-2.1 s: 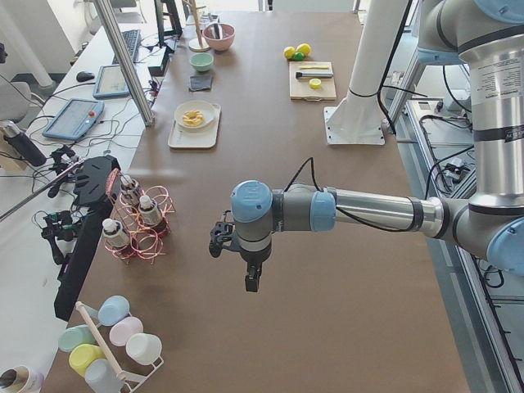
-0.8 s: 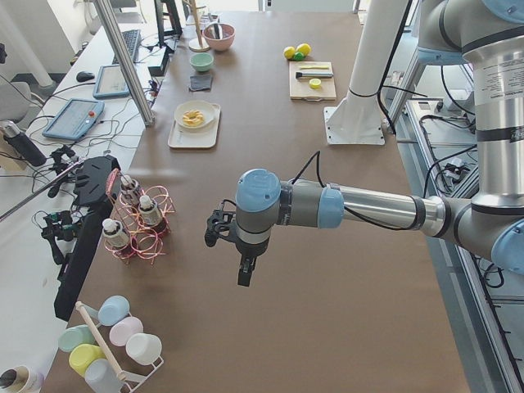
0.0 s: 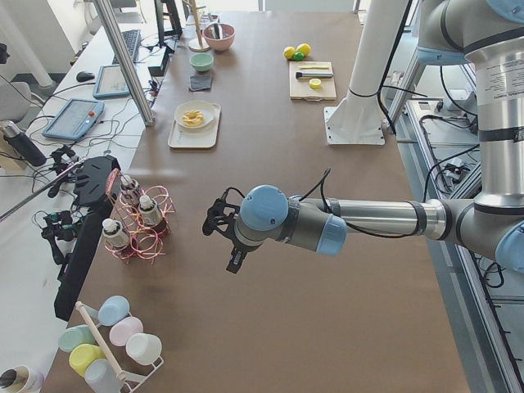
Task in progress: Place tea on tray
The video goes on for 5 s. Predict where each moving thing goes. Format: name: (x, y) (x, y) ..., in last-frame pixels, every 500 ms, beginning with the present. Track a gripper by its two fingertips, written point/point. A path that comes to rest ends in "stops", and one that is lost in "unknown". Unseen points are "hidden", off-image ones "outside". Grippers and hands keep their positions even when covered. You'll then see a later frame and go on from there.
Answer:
tea bottle with white cap: (153, 216) (153, 216) (153, 216) (153, 216) (153, 216) (153, 216) (153, 216) (153, 216) (150, 215) (140, 208) (159, 179)
robot's left gripper: (233, 264)/(246, 235) (207, 249)/(221, 221) (185, 231)/(196, 206) (164, 219)/(173, 196) (135, 209)/(145, 188) (139, 205)/(147, 187) (141, 207)/(149, 190) (141, 208)/(148, 194) (141, 204)/(145, 197) (126, 196)/(129, 188) (127, 168)/(131, 159)
robot's right gripper: outside (259, 0)/outside (250, 6)/(247, 1) stops

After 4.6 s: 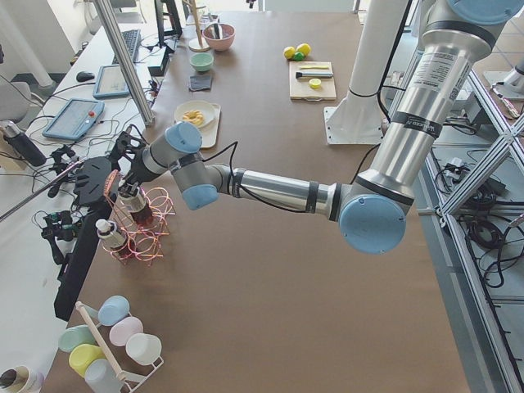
tea bottle with white cap: (137, 205) (167, 170) (196, 134) (216, 124) (235, 117) (253, 111) (256, 111) (259, 111) stops
robot's left gripper: (122, 191)/(126, 182) (134, 159)/(138, 150) (180, 116)/(184, 109) (217, 101)/(222, 97) (245, 91)/(250, 87) (249, 93)/(253, 90) (253, 93)/(258, 90) (256, 93)/(260, 89) (255, 94)/(263, 88) (250, 93)/(263, 82) (234, 136)/(243, 120)
robot's right gripper: (248, 9)/(244, 3) (248, 9)/(245, 3) (248, 8)/(244, 3) (249, 9)/(244, 4) (249, 11)/(243, 6) (248, 12)/(243, 7) (248, 12)/(242, 8) (248, 12)/(242, 8) (248, 12)/(242, 7) (247, 12)/(241, 7) (242, 18)/(236, 15)

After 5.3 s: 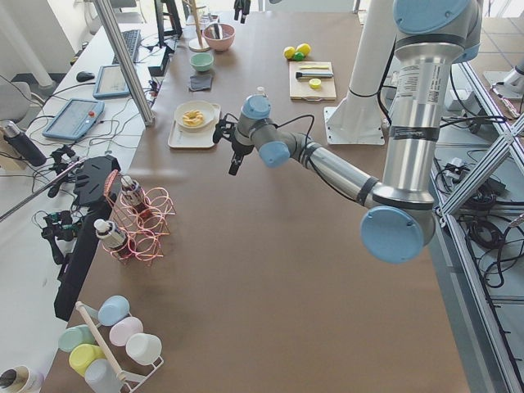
tea bottle with white cap: (261, 111) (261, 111) (261, 111) (261, 111) (261, 111) (261, 111) (261, 111) (261, 111) (254, 111) (233, 111) (212, 111)
robot's left gripper: (232, 177)/(239, 159) (224, 243)/(236, 220) (231, 275)/(243, 250) (232, 281)/(244, 254) (236, 286)/(247, 259) (238, 288)/(249, 261) (238, 288)/(249, 261) (238, 288)/(249, 261) (238, 288)/(249, 261) (240, 289)/(251, 262) (246, 296)/(256, 268)
robot's right gripper: (239, 24)/(233, 21) (241, 44)/(232, 41) (261, 75)/(249, 70) (273, 89)/(260, 82) (270, 93)/(257, 85) (265, 95)/(254, 87) (263, 95)/(252, 87) (261, 95)/(253, 89) (256, 92)/(251, 89) (237, 82)/(234, 79) (205, 93)/(202, 89)

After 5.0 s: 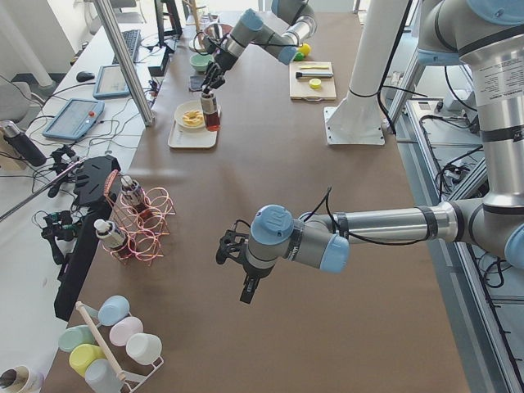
tea bottle with white cap: (210, 111) (203, 116) (195, 121) stops
robot's left gripper: (246, 296)/(256, 268) (245, 298)/(255, 270) (244, 298)/(254, 269) (244, 297)/(253, 268) (243, 297)/(253, 268) (243, 295)/(253, 266) (244, 291)/(254, 262) (250, 282)/(258, 252) (250, 290)/(257, 260) (254, 301)/(260, 271) (265, 317)/(269, 286)
robot's right gripper: (203, 94)/(201, 90) (189, 107)/(187, 102) (186, 107)/(184, 103) (187, 108)/(185, 104) (188, 109)/(186, 104) (189, 106)/(185, 95) (200, 86)/(196, 77) (218, 58)/(219, 49) (247, 29)/(245, 20) (265, 9)/(261, 0) (267, 5)/outside

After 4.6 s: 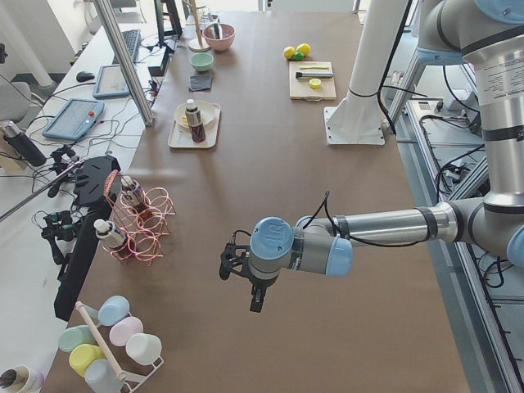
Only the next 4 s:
robot's left gripper: (256, 304)/(261, 274) (268, 320)/(270, 288) (276, 328)/(276, 296) (279, 330)/(278, 298) stops

